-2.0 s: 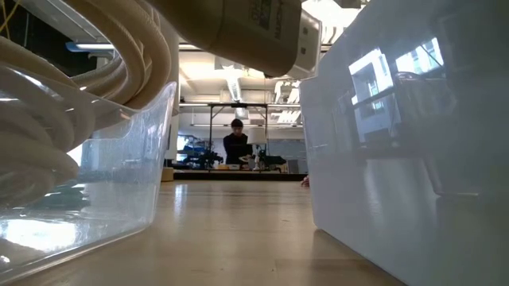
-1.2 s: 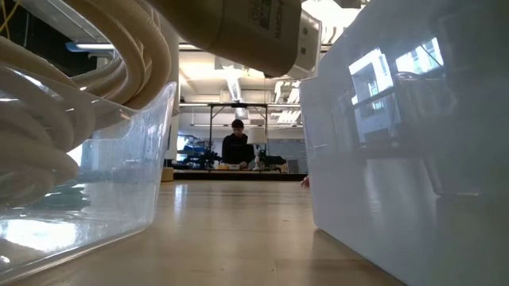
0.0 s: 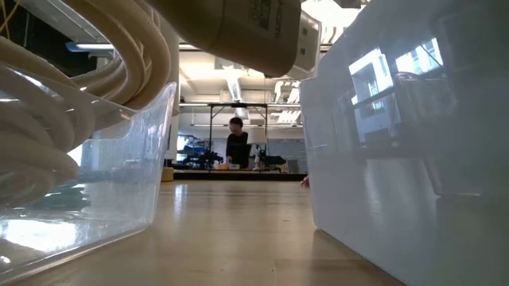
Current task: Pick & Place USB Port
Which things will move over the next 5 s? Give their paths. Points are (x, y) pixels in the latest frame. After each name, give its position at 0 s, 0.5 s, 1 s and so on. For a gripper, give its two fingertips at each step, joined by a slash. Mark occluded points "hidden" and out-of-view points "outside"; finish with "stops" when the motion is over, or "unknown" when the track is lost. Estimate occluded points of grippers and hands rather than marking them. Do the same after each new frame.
coiled white HDMI cable: (99, 86) (99, 86) (99, 86) (102, 88) (108, 94) (101, 94) (89, 97) (83, 100) (73, 102) (61, 104) (60, 105)

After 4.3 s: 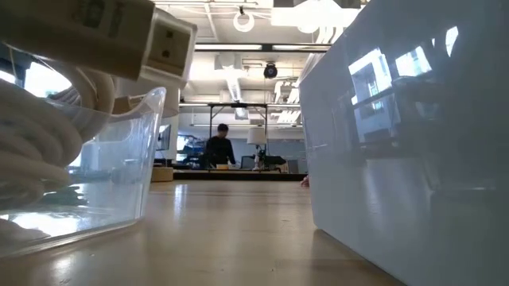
black robot gripper: outside outside outside (326, 6)/(336, 14) (303, 33)/(315, 42) (295, 110)/(310, 113) (301, 146)/(317, 145) (302, 149)/(320, 148) (301, 146)/(320, 146) (300, 144)/(320, 143) (310, 146)/(330, 145)

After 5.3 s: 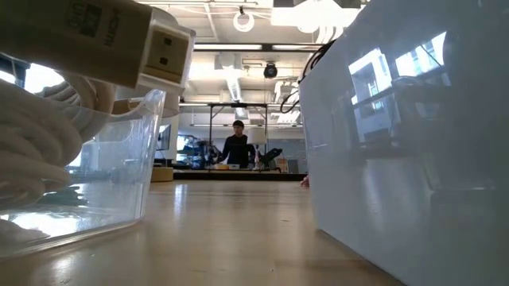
black robot gripper: (318, 148)/(337, 146) (308, 145)/(327, 144) (306, 146)/(324, 145) (308, 148)/(323, 147) (290, 136)/(299, 140) (289, 138)/(292, 139) (287, 138)/(293, 139) (281, 147)/(300, 147) (300, 177)/(320, 175) (292, 163)/(312, 164) (289, 164)/(309, 165)

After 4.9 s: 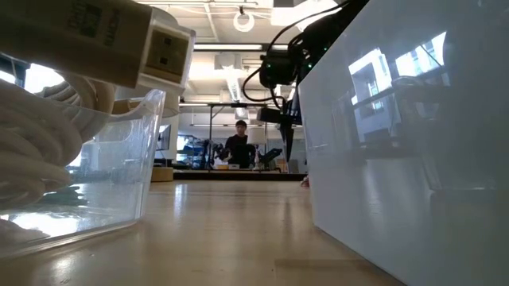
pink USB cable: (312, 181) (312, 181) (312, 181) (312, 181) (309, 180) (305, 142) hidden hidden hidden hidden (312, 27)
black robot gripper: (287, 163)/(307, 164) (296, 168)/(316, 168) (299, 169)/(319, 168) (299, 179)/(319, 178) (302, 182)/(314, 181) (309, 138)/(314, 139) outside outside outside outside outside

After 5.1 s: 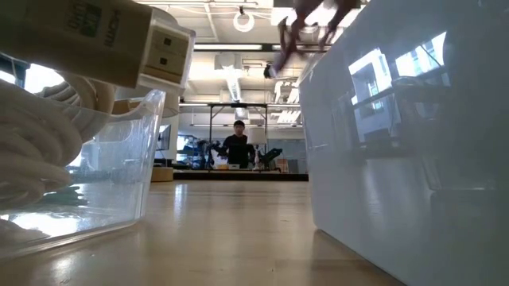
black robot gripper: outside outside outside outside outside (296, 33)/(303, 37) (304, 19)/(309, 23) (308, 12)/(312, 16) (307, 15)/(312, 19) (314, 10)/(320, 13) (315, 6)/(321, 10)

